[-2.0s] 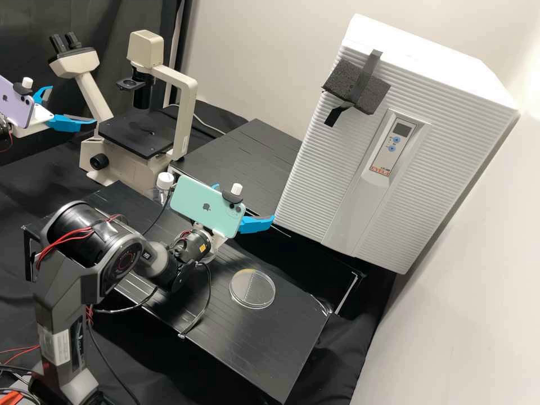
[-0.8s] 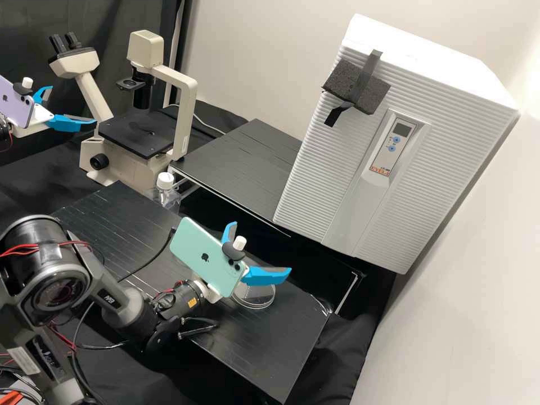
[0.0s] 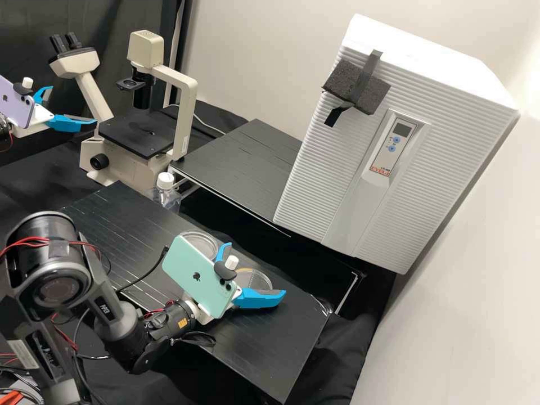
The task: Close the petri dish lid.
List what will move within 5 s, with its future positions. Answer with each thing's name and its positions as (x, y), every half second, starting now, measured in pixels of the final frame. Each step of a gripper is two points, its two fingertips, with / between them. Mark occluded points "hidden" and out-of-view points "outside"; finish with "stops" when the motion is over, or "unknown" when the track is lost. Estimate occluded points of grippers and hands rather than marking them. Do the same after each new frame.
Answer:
robot's right gripper: (279, 298)/(225, 249) (283, 303)/(229, 252) (285, 304)/(231, 255) (280, 298)/(225, 253) (284, 302)/(229, 256) (285, 304)/(231, 258) (291, 316)/(240, 264) (288, 312)/(235, 262) (285, 304)/(242, 264) (285, 302)/(242, 262) (282, 298)/(239, 258)

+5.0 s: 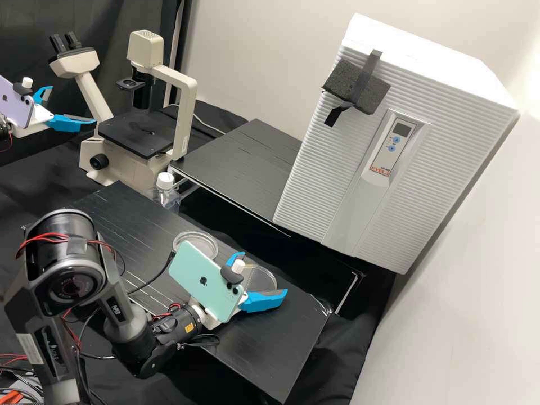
clear petri dish lid: (254, 284) (244, 261) (208, 238) (198, 230) (195, 235) (195, 238) (196, 242) (197, 246) stops
robot's right gripper: (282, 298)/(239, 258) (273, 279)/(227, 238) (239, 246)/(185, 218) (228, 232)/(172, 210) (222, 231)/(166, 213) (228, 242)/(174, 222) (227, 244)/(173, 227) (231, 252)/(176, 234) (238, 258)/(170, 236) (239, 256)/(170, 233) (232, 248)/(161, 220)

